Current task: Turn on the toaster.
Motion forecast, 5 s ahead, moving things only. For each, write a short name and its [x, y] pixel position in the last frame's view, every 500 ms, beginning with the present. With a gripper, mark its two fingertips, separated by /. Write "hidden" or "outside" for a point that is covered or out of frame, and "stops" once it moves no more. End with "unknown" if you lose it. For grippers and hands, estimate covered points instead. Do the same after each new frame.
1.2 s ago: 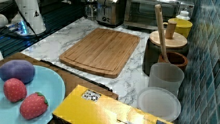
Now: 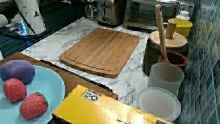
black robot gripper: outside outside outside outside outside [98, 4]/[100, 4] [98, 7]/[99, 7] [97, 10]/[98, 11] [95, 14]/[96, 14] [91, 21]/[93, 21] [90, 22]/[92, 22]

